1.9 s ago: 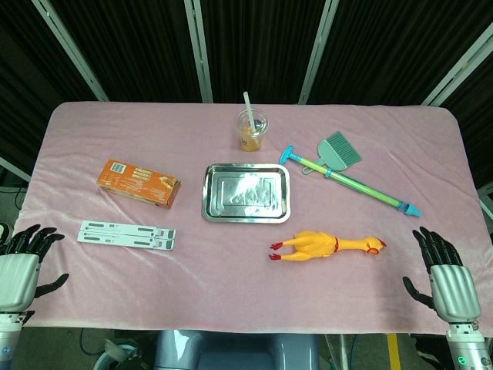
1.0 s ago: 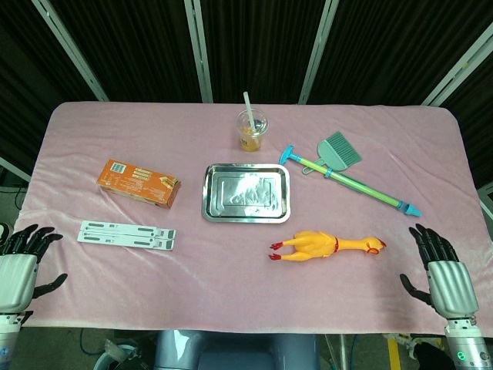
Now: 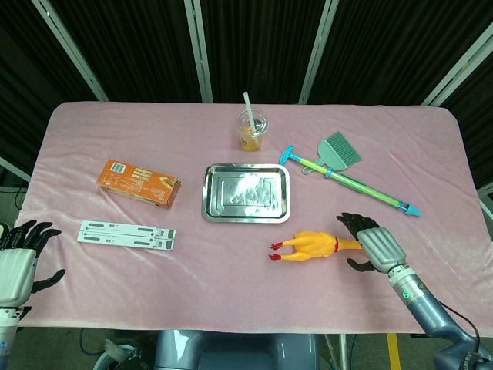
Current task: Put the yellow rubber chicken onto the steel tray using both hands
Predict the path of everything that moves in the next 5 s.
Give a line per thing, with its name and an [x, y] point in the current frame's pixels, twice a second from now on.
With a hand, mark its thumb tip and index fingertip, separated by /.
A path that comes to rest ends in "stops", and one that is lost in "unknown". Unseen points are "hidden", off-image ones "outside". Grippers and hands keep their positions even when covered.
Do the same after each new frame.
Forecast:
yellow rubber chicken: [324, 245] [324, 245] [324, 245] [317, 248] [301, 252] [283, 249] [263, 243] [255, 245] [251, 243] [248, 242] [247, 241]
left hand: [64, 271]/[60, 232] [63, 273]/[59, 234] [61, 274]/[57, 235] [64, 273]/[60, 236] [103, 266]/[105, 227] [159, 258]/[170, 215] [204, 258]/[217, 215] [226, 256]/[239, 216] [233, 255]/[243, 223] [236, 252]/[243, 225] [236, 249]/[240, 224]
right hand: [348, 260]/[337, 217] [345, 261]/[333, 222] [341, 257]/[335, 236] [336, 256]/[333, 241] [321, 261]/[319, 246] [304, 258]/[301, 242] [286, 251]/[283, 236] [277, 252]/[274, 237] [273, 250]/[270, 235] stops

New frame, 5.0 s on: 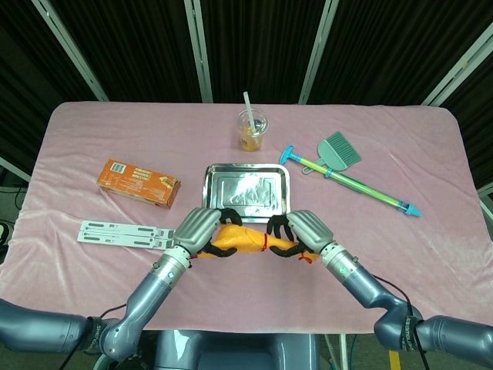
yellow rubber chicken: [247, 241] [252, 238] [251, 239] [251, 237] [252, 237] [255, 237] [259, 233] [260, 215] [259, 200] [258, 195] [261, 195]
left hand: [236, 249]/[240, 224] [230, 250]/[239, 208] [230, 247]/[236, 217] [230, 245]/[235, 220] [231, 243]/[236, 219] [228, 244]/[234, 205] [216, 247]/[223, 196] [190, 246]/[194, 194] [159, 250]/[159, 198] [145, 254]/[141, 202] [140, 254]/[135, 202]
right hand: [270, 247]/[269, 233] [275, 244]/[274, 230] [274, 244]/[273, 230] [274, 243]/[274, 229] [275, 244]/[274, 230] [279, 244]/[278, 230] [283, 240]/[283, 226] [282, 223]/[283, 210] [278, 208]/[280, 196] [277, 201]/[278, 190] [278, 207]/[277, 181]

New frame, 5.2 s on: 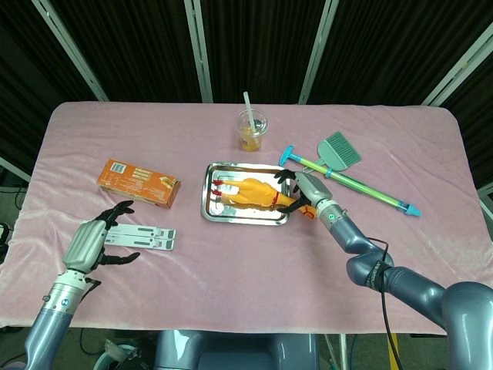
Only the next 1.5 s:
left hand: [139, 254]/[132, 202] [129, 248]/[120, 197] [102, 258]/[90, 209] [75, 269]/[60, 220]
right hand: [278, 210]/[276, 177] [285, 203]/[283, 165] [328, 222]/[329, 184] [371, 241]/[375, 203]

